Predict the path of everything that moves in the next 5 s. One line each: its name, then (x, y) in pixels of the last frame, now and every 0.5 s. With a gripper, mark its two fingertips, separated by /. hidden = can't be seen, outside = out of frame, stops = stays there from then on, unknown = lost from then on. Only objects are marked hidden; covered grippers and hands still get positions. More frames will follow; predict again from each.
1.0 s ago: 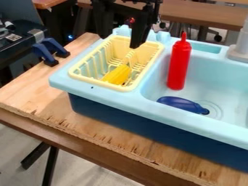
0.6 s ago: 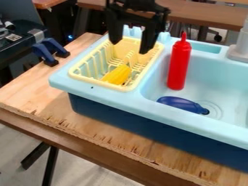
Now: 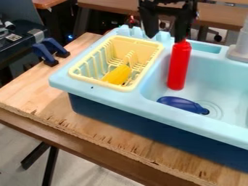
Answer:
red squeeze bottle: (179, 64) (179, 64) (179, 64) (179, 64) (179, 64) (177, 64) (175, 66) (178, 63) (185, 57) (208, 76) (229, 88)
black robot gripper: (152, 37)/(179, 42) (156, 31)/(183, 35) (159, 33)/(185, 38) (161, 40)/(187, 45) (163, 42)/(188, 46) (172, 44)/(183, 46) (171, 46)/(178, 48) (173, 43)/(180, 44) (178, 36)/(185, 38) (203, 53)/(208, 55) (226, 64)/(231, 66)

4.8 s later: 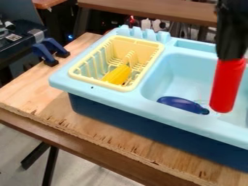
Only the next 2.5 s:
red squeeze bottle: (228, 82) (230, 98) (234, 110) (235, 117) (238, 116) (240, 113)
black robot gripper: (224, 58)/(229, 60) (229, 73)/(234, 75) (233, 87)/(238, 89) (234, 96)/(240, 98) (229, 67)/(238, 81) (224, 37)/(236, 62)

